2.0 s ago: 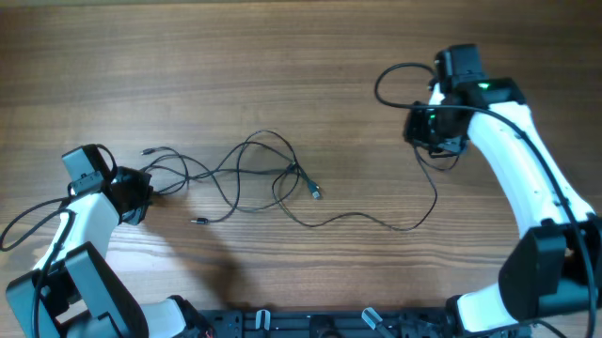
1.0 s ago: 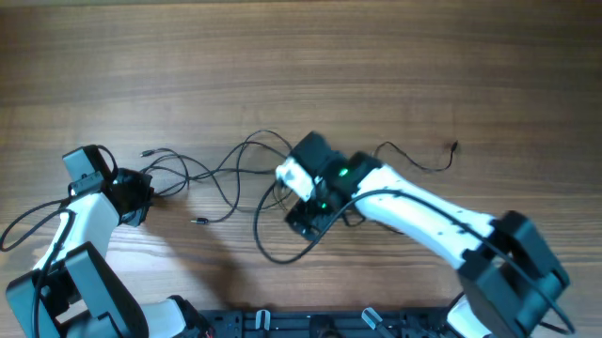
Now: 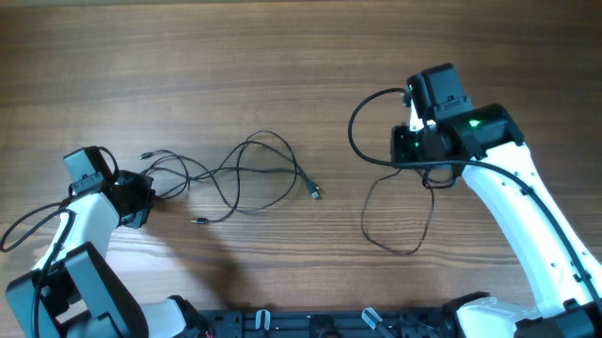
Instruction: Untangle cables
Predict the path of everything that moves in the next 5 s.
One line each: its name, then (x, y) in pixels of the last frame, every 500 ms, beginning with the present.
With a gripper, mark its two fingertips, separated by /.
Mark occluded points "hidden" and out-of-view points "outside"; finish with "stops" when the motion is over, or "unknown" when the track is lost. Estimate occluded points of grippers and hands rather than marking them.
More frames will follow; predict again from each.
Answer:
thin black cable: (403, 203) (397, 194) (383, 179) (372, 167) (537, 158) (578, 171) stops
black cable with blue USB plug: (235, 171) (235, 171) (235, 171) (235, 171) (235, 171) (235, 171) (235, 171) (235, 171) (251, 167) (325, 155) (395, 160)
black cable with small plugs: (229, 177) (229, 177) (229, 177) (229, 177) (229, 177) (229, 177) (229, 177) (229, 177) (240, 171) (266, 161) (285, 156)
robot's left gripper: (151, 195)/(151, 194) (151, 197)/(152, 195) (151, 197)/(152, 194) (150, 197)/(152, 192) (153, 205)/(159, 185) (163, 206)/(172, 166) (186, 180)/(201, 156) (195, 130)/(219, 115) (160, 158)/(181, 128) (192, 174)/(219, 148) (228, 173)/(259, 154)
robot's right gripper: (403, 153)/(404, 153) (385, 173)/(428, 184) (377, 128)/(380, 128) (339, 129)/(359, 128) (562, 76)/(562, 76) outside (509, 59)/(538, 83) (293, 128)/(322, 142) (224, 152)/(225, 152) (345, 90)/(346, 90) (452, 106)/(463, 111)

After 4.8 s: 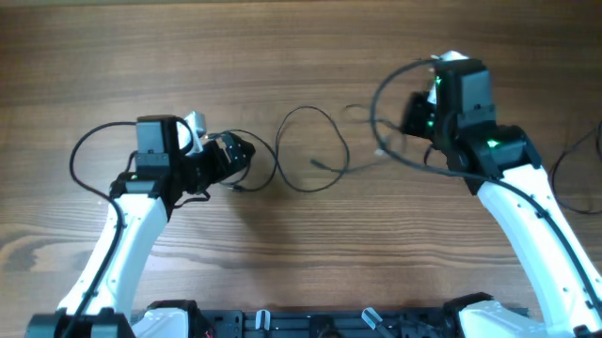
black cable with blue USB plug: (388, 146) (405, 180) (403, 178) (424, 152) hidden hidden (566, 84) stops
black cable with small plugs: (285, 156) (285, 156) (285, 156) (285, 156) (285, 156) (285, 156) (285, 156) (285, 156) (310, 154) (344, 152) (340, 152)
robot's left gripper: (222, 167)/(253, 149) (232, 179)/(261, 157) (231, 179)/(260, 157) (230, 180)/(259, 156) (230, 180)/(258, 156) (230, 180)/(258, 156) (230, 180)/(258, 156) (230, 167)/(258, 144) (274, 163)/(304, 143) (312, 130)/(342, 119) (173, 153)/(197, 118)
robot's right gripper: (420, 106)/(420, 106) (390, 138)/(434, 146) (392, 182)/(435, 193) (409, 128)/(410, 128) (554, 11)/(555, 11) (534, 83)/(579, 91) (442, 84)/(477, 104) (286, 147)/(322, 144) (371, 122)/(413, 140) (405, 95)/(449, 114) (348, 175)/(387, 172)

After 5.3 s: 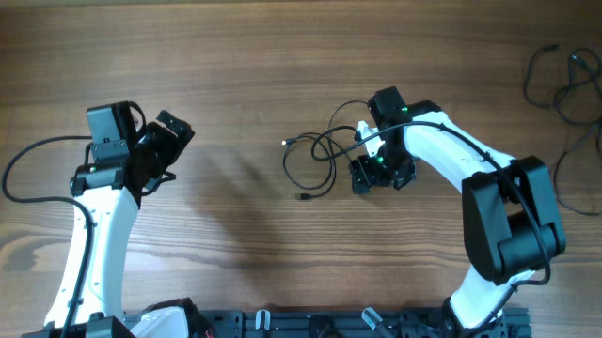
black cable with small plugs: (339, 152) (330, 148) (321, 144) (314, 146) (314, 146) (317, 149) (326, 170) (331, 189) (333, 184) (353, 161) (403, 119)
robot's right gripper: (354, 190)/(383, 184) (351, 199)/(352, 199) (316, 155)/(316, 155) (282, 137)/(321, 123) (290, 120)/(319, 98) (288, 91)/(288, 90) (340, 134)/(341, 134) (329, 158)/(368, 169) (331, 154)/(355, 157) (346, 130)/(346, 130) (474, 36)/(474, 36)

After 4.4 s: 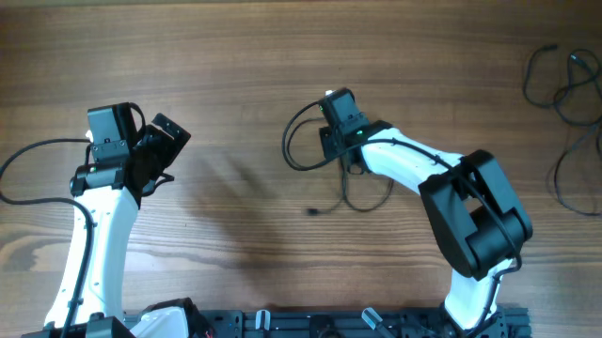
black cable with small plugs: (342, 169) (393, 128) (444, 86) (455, 77) stops
robot's right gripper: (338, 134)/(338, 134) (462, 33)/(462, 33) (437, 35)/(473, 24) (472, 63)/(530, 56) (478, 225)/(553, 215) (459, 223)/(528, 208) (442, 175)/(501, 162) (441, 173)/(488, 172) (436, 174)/(483, 172) stops

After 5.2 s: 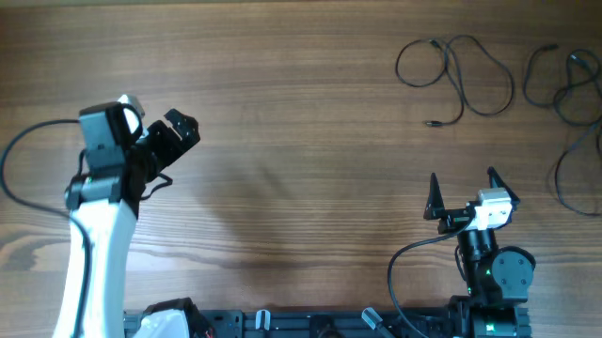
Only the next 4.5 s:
robot's left gripper: (162, 149)/(196, 122) (151, 177)/(202, 181) (154, 211)/(205, 212) (159, 241)/(213, 254) (162, 231)/(217, 248) (198, 180)/(242, 198) (198, 175)/(245, 198) (187, 176)/(234, 190) (171, 178)/(218, 181) (171, 178)/(217, 180)

